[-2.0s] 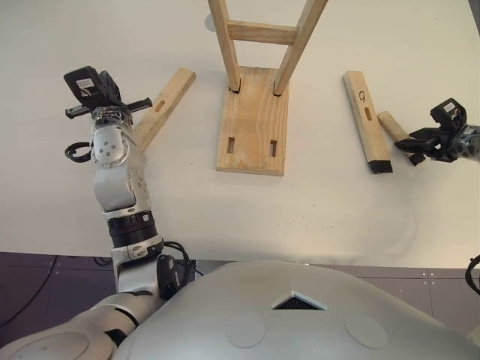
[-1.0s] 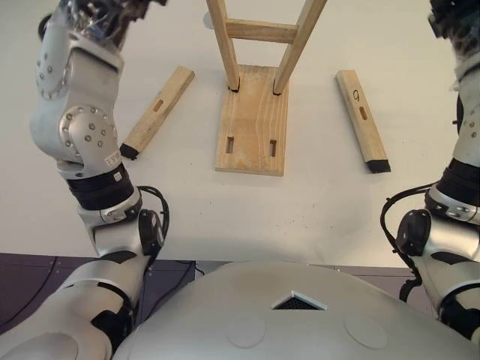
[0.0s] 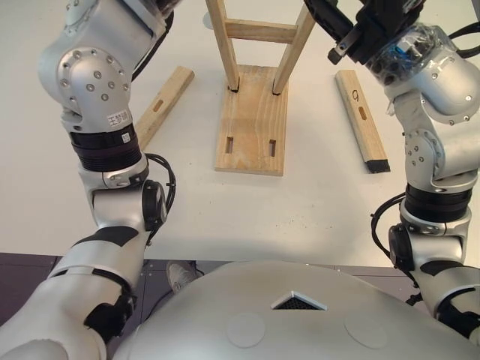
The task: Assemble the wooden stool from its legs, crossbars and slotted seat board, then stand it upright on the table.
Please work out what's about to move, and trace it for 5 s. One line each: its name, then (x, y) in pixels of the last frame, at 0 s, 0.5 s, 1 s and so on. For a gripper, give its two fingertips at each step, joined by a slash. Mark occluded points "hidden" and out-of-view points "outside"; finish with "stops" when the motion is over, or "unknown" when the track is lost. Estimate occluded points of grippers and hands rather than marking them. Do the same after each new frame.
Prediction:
short wooden crossbar with black tip: hidden hidden hidden hidden (132, 76) (138, 77) (156, 91) (151, 82) (131, 57) (111, 32) hidden
wooden leg with black tip: (157, 112) (157, 112) (157, 112) (157, 112) (157, 112) (157, 110) (172, 117) (173, 104) (165, 80) (158, 55) (124, 19)
left gripper: outside outside outside outside (103, 52)/(121, 49) (115, 55)/(131, 54) (154, 93)/(169, 99) (162, 103)/(177, 112) (150, 95)/(167, 104) (138, 87)/(156, 96) (127, 0)/(152, 0)
right gripper: (301, 0)/(323, 0) (305, 12)/(324, 6) (308, 23)/(325, 12) (311, 30)/(325, 16) outside outside (351, 0)/(367, 0) (352, 0)/(369, 0) (354, 0)/(371, 0) (356, 0)/(373, 0) outside

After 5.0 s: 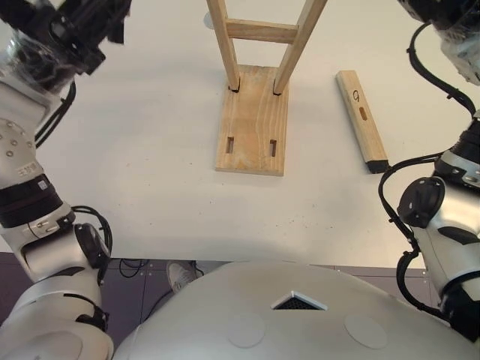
short wooden crossbar with black tip: hidden hidden hidden hidden hidden (256, 29) (256, 67) (255, 99) (251, 103) (248, 107) (245, 110)
wooden leg with black tip: (124, 19) (239, 4) (279, 22) (287, 29) (308, 36) (322, 51) (319, 74) (316, 92) (311, 94) (306, 95) (303, 97)
left gripper: (127, 0)/(152, 0) (221, 0)/(246, 24) (250, 40)/(271, 71) (254, 49)/(274, 78) (223, 68)/(239, 89) (198, 78)/(211, 92) (191, 69)/(205, 80) (184, 64)/(199, 72) (176, 78)/(193, 86) (168, 92)/(186, 99) (163, 105)/(181, 111)
right gripper: outside outside outside outside outside (346, 12)/(362, 7) (328, 43)/(340, 25) (313, 71)/(321, 42) (306, 91)/(318, 56) (300, 111)/(314, 69) (298, 127)/(315, 82)

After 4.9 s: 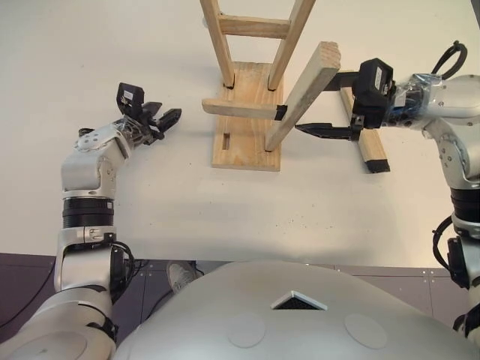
short wooden crossbar with black tip: (245, 110) (248, 112) (250, 115) (253, 117) stops
wooden leg with black tip: (302, 96) (306, 100) (309, 103) (312, 107) stops
wooden leg marked 9: (364, 121) (363, 121) (362, 121) (361, 121) (370, 120) (373, 119) hidden hidden hidden hidden (176, 11)
left gripper: (162, 103)/(181, 110) (165, 110)/(179, 115) (168, 116)/(177, 119) (172, 122)/(175, 124) (164, 116)/(167, 118) (145, 100)/(149, 100) outside outside outside outside outside
right gripper: (295, 127)/(311, 79) (312, 129)/(330, 93) (329, 132)/(349, 106) (347, 134)/(368, 120) (359, 138)/(377, 125) (369, 139)/(384, 128) outside outside outside outside (383, 0)/(397, 0)

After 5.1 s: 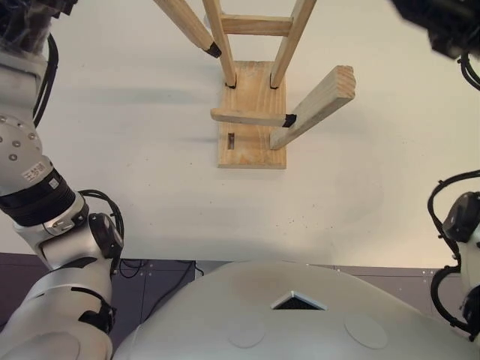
short wooden crossbar with black tip: (253, 117) (253, 117) (253, 118) (253, 118) (250, 119) (244, 119) (239, 118) (237, 120) (246, 130) (232, 123) (229, 130)
wooden leg with black tip: (313, 108) (313, 108) (312, 108) (312, 108) (307, 112) (300, 113) (295, 114) (293, 113) (301, 133) (284, 130) (278, 138)
wooden leg marked 9: (176, 11) (180, 40) (183, 73) (182, 111) (163, 104) (172, 95) (182, 94) (187, 101) (195, 103) (181, 92) (180, 95)
slotted wooden seat board: (253, 114) (253, 114) (253, 114) (252, 116) (252, 116) (251, 117) (250, 118) (248, 118) (257, 124) (251, 124) (253, 129)
H-shaped wooden leg frame: (257, 25) (257, 25) (257, 26) (257, 27) (258, 29) (259, 30) (259, 31) (257, 31) (278, 40) (274, 39) (281, 44)
left gripper: outside outside (144, 27)/(164, 34) (163, 90)/(172, 115) (150, 83)/(152, 112) (169, 73)/(167, 103) (187, 74)/(182, 104) (192, 83)/(190, 113) (217, 76)/(217, 117) outside (191, 0)/(197, 0)
right gripper: (383, 0)/(397, 0) (340, 71)/(346, 50) (314, 113)/(316, 80) (313, 113)/(316, 80) (306, 116)/(311, 83) (296, 117)/(302, 84) (289, 119)/(295, 86) (284, 118)/(291, 85) (268, 166)/(273, 130) (351, 28)/(361, 22) (243, 62)/(246, 56)

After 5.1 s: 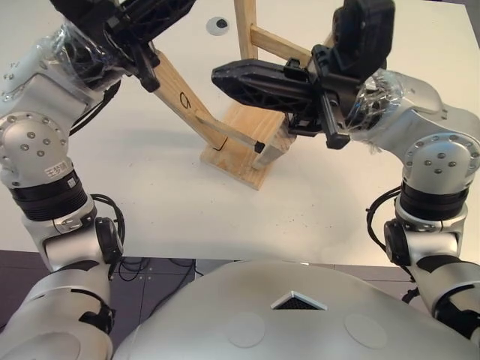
short wooden crossbar with black tip: (229, 132) (230, 129) (231, 128) (222, 108) (205, 73) (198, 68) (191, 68) (185, 68) (179, 67) (186, 64) (201, 56)
wooden leg with black tip: (277, 140) (281, 142) (282, 140) (263, 125) (229, 99) (216, 95) (206, 93) (195, 90) (182, 88) (187, 78) (200, 54)
wooden leg marked 9: (181, 97) (178, 94) (180, 93) (180, 70) (180, 34) (178, 32) (176, 34) (173, 35) (175, 42) (192, 52) (208, 57)
slotted wooden seat board: (253, 130) (253, 128) (255, 128) (252, 119) (249, 104) (250, 104) (251, 111) (253, 117) (255, 130) (261, 139) (263, 139)
H-shaped wooden leg frame: (283, 46) (283, 43) (285, 45) (288, 40) (294, 31) (293, 33) (294, 36) (294, 39) (298, 48) (306, 55) (310, 54)
left gripper: (191, 0)/(197, 0) (137, 41)/(141, 46) (202, 152)/(204, 156) (214, 119)/(216, 123) (213, 105)/(216, 113) (206, 125)/(212, 135) (210, 121)/(219, 134) (214, 118)/(225, 133) (211, 122)/(223, 139) (212, 116)/(224, 130) (215, 92)/(225, 102)
right gripper: (212, 78)/(213, 70) outside (266, 129)/(267, 125) (262, 138)/(263, 134) (259, 138)/(261, 135) (290, 135)/(291, 131) (302, 122)/(304, 116) (315, 109)/(317, 101) (311, 119)/(315, 107) (295, 123)/(303, 112) (293, 112)/(301, 110)

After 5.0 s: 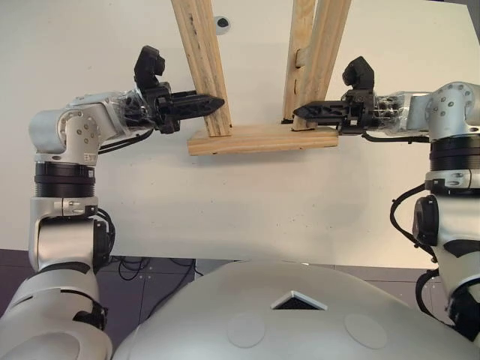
short wooden crossbar with black tip: (201, 56) (215, 38) (204, 38) (169, 39) (168, 39) (171, 42) (176, 51) (200, 45) (199, 51) hidden hidden
wooden leg with black tip: (200, 54) (210, 34) (197, 35) (160, 31) (159, 30) (161, 31) (163, 34) (193, 38) (194, 41) hidden hidden
wooden leg marked 9: (208, 57) (219, 86) (212, 88) (183, 83) (182, 83) (183, 83) (186, 83) (208, 90) (209, 104) (209, 89) (208, 73)
slotted wooden seat board: (263, 139) (257, 119) (247, 120) (218, 109) (216, 108) (215, 109) (212, 112) (241, 123) (252, 128) (274, 52) (268, 24)
H-shaped wooden leg frame: (310, 54) (309, 51) (297, 51) (261, 43) (259, 41) (260, 43) (260, 47) (294, 54) (298, 60) (325, 64) (316, 57)
left gripper: (215, 92)/(225, 102) (219, 65)/(225, 58) (208, 68)/(213, 62) (152, 57)/(154, 40) (126, 67)/(133, 60) (133, 100)/(154, 119) (153, 106)/(170, 129) (176, 103)/(184, 124) (182, 111)/(198, 128) (183, 22)/(192, 0) outside
right gripper: (293, 112)/(301, 110) (290, 87)/(296, 92) (285, 85)/(290, 90) (315, 73)/(313, 84) (303, 97)/(307, 90) (281, 117)/(288, 97) (264, 125)/(272, 107) (293, 139)/(301, 120) (308, 137)/(319, 119) (357, 51)/(360, 60) (352, 19)/(355, 23)

